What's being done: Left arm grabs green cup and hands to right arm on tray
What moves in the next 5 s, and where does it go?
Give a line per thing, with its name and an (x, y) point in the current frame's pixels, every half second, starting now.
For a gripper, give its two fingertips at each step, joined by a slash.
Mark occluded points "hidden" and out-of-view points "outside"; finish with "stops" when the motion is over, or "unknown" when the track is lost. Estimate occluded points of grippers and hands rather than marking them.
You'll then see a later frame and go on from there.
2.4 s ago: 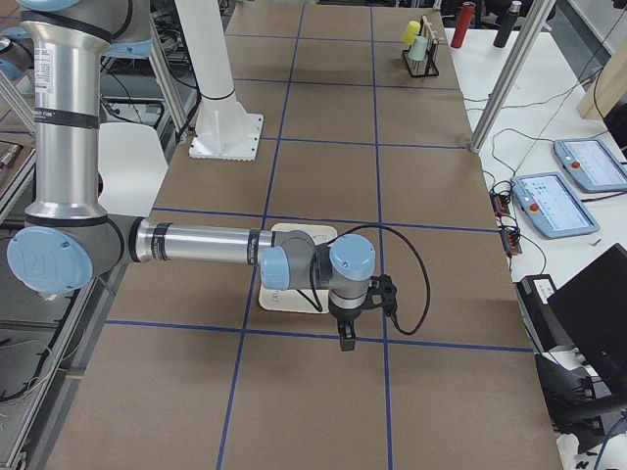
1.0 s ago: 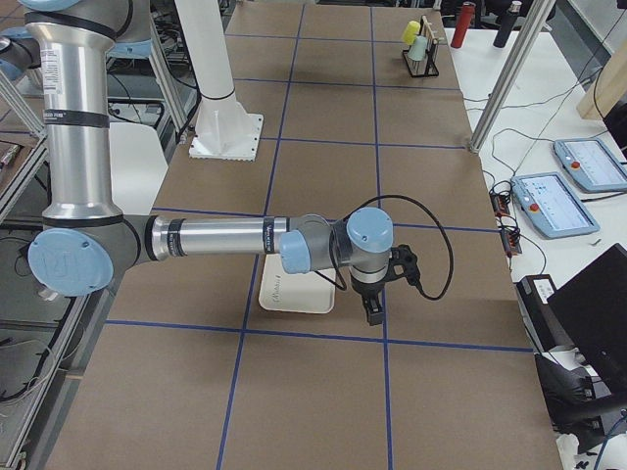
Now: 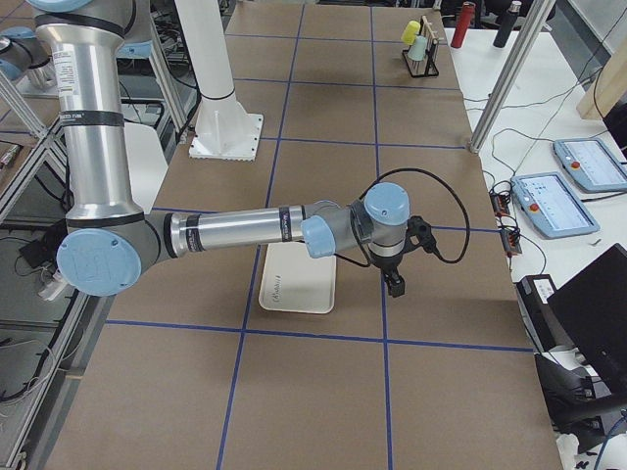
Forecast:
robot's left gripper: outside/(391, 3) (408, 11)/(409, 19) (416, 27)/(417, 37) (420, 33)/(421, 44) (419, 37)/(420, 48) (419, 38)/(420, 49) stops

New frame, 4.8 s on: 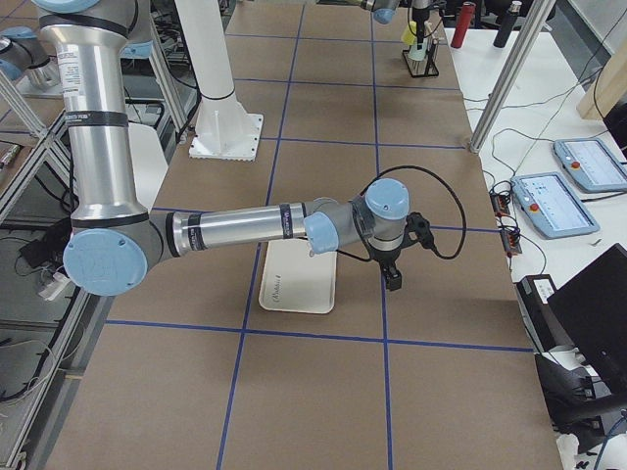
pale green cup: (418, 48) (418, 48) (418, 48) (418, 48) (418, 48) (420, 43) (421, 38) (420, 26) (417, 20) (414, 20) (407, 31)
robot's left gripper: (418, 42)/(418, 51) (417, 43)/(418, 51) (417, 43)/(418, 51) (418, 43)/(418, 51) (418, 42)/(418, 50) (420, 39)/(420, 47) (420, 32)/(421, 39) (419, 19)/(420, 24) (414, 10)/(415, 15) (411, 13)/(415, 16) (406, 29)/(412, 30)
robot's right gripper: (376, 257)/(389, 286) (376, 257)/(389, 285) (376, 257)/(389, 285) (376, 257)/(389, 285) (376, 257)/(389, 285) (376, 257)/(389, 285) (376, 257)/(389, 286) (376, 257)/(389, 286) (378, 254)/(391, 282) (390, 229)/(399, 259) (401, 200)/(406, 229)

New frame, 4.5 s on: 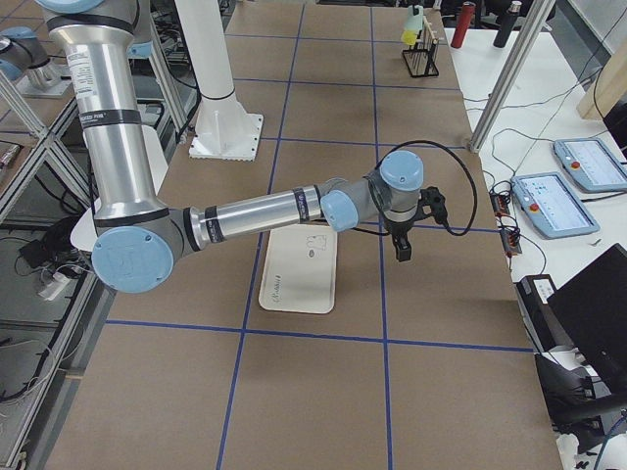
pale green cup: (413, 20) (407, 32) (400, 43) (388, 45) (373, 47) (356, 49) (350, 50) (343, 52) (340, 54) (338, 57) (337, 59)
robot's left gripper: (411, 13)/(415, 17) (406, 29)/(412, 30) (396, 41)/(404, 38) (385, 45)/(394, 38) (367, 47)/(377, 38) (350, 49)/(361, 40) (342, 52)/(354, 41) (338, 51)/(350, 41) (335, 53)/(347, 45) (334, 55)/(346, 48) (332, 59)/(343, 51)
robot's right gripper: (390, 229)/(399, 258) (401, 199)/(406, 229) (401, 170)/(402, 200) (397, 140)/(395, 171) (387, 109)/(384, 141) (369, 81)/(368, 111) (346, 65)/(344, 92) (325, 64)/(324, 87) (320, 68)/(320, 89) (325, 64)/(323, 84) (329, 55)/(327, 75)

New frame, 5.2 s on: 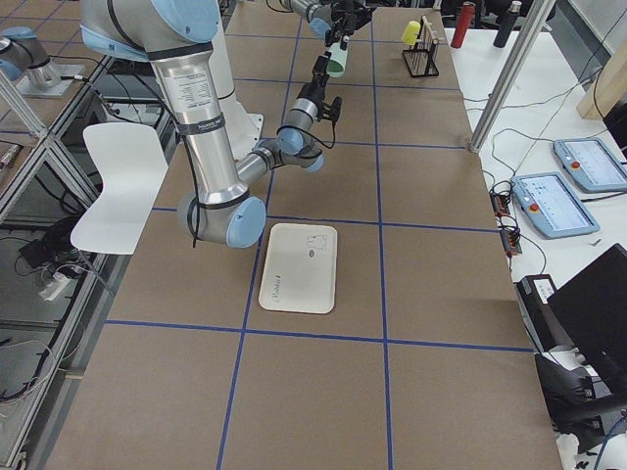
robot's right gripper: (330, 53)/(328, 74) (332, 51)/(330, 72) (335, 45)/(333, 66) (337, 40)/(334, 61) (336, 42)/(334, 58) (335, 45)/(333, 59) (334, 46)/(333, 58) (334, 48)/(333, 55) (332, 51)/(332, 53) (332, 52)/(332, 53) (337, 61)/(337, 62)

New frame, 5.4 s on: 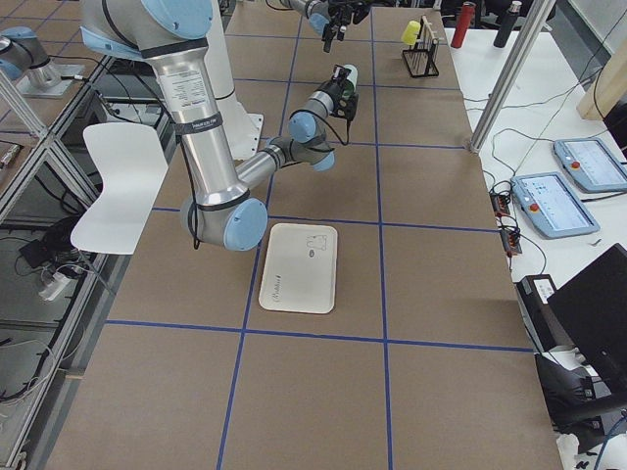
pale green cup: (348, 78) (366, 97) (377, 132) (388, 169) (396, 204) (364, 214) (334, 223) (329, 230) (324, 237) (321, 243) (319, 247)
robot's left gripper: (328, 53)/(340, 42) (347, 45)/(353, 32) (374, 31)/(376, 22) (393, 7)/(388, 8) (380, 0)/(372, 8) (359, 2)/(354, 10) (349, 1)/(345, 9) stops
robot's right gripper: (351, 73)/(351, 74) (376, 94)/(376, 95) (394, 121)/(393, 122) (406, 149)/(406, 150) (393, 203)/(393, 204) (364, 226)/(365, 227) (333, 216)/(333, 217) (323, 222)/(324, 223) (320, 232)/(320, 233) (317, 232)/(319, 239) (319, 216)/(325, 237)

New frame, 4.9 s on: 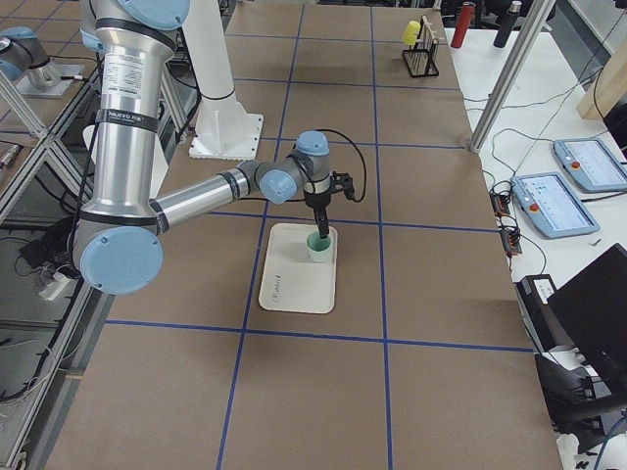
robot's left gripper: outside/(344, 7) outside/(344, 7) outside/(344, 5) outside outside outside outside stops
robot's right gripper: (318, 218)/(323, 238) (332, 216)/(338, 239) (359, 243)/(369, 270) (368, 285)/(378, 316) (342, 315)/(349, 349) (329, 321)/(334, 356) (331, 316)/(335, 351) (333, 314)/(337, 349) (334, 313)/(338, 348) stops

